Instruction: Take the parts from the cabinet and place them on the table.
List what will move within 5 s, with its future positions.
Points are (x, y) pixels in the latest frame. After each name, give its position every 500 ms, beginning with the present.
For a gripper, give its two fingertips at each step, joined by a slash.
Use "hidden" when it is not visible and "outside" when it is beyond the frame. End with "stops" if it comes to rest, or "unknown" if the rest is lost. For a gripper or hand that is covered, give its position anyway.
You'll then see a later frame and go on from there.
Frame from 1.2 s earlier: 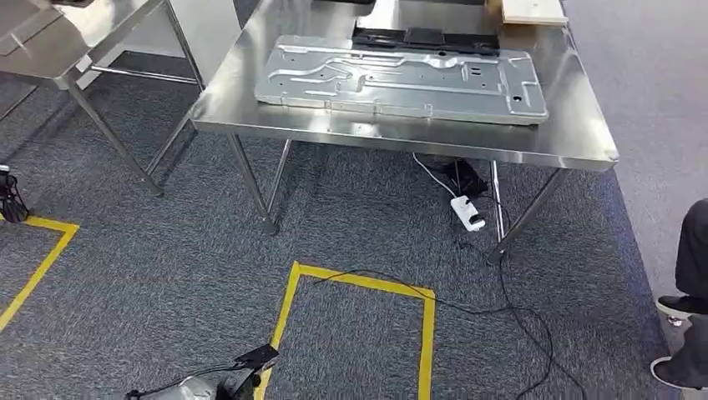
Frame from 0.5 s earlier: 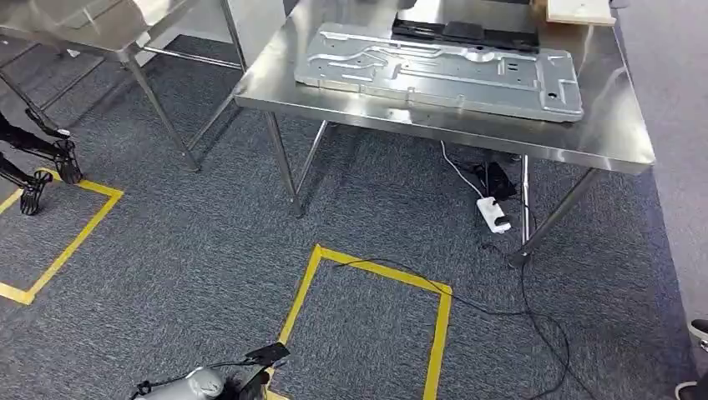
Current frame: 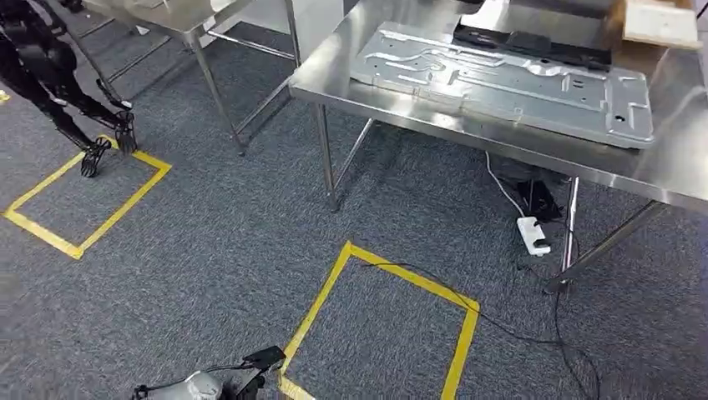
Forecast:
left gripper: (283, 355)/(263, 381) (282, 367)/(263, 394) (282, 365)/(260, 389) (290, 366)/(270, 390) (285, 366)/(264, 390) (283, 373)/(263, 395) (281, 377)/(263, 398) stops

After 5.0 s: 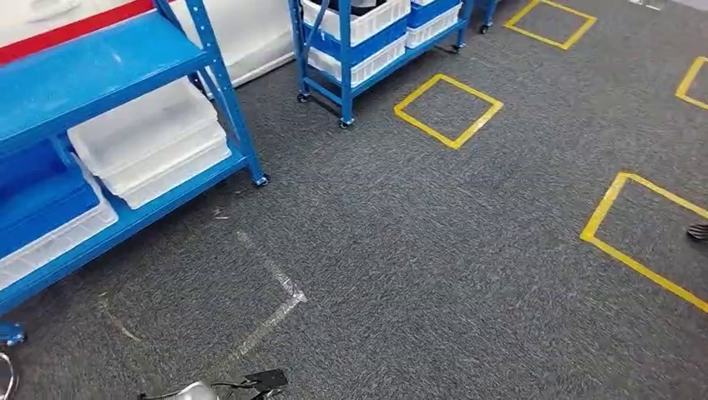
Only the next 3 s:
left gripper: (285, 380)/(268, 398) (305, 381)/(287, 398) (324, 382)/(306, 398) (332, 381)/(310, 398) (336, 377)/(312, 397) outside outside

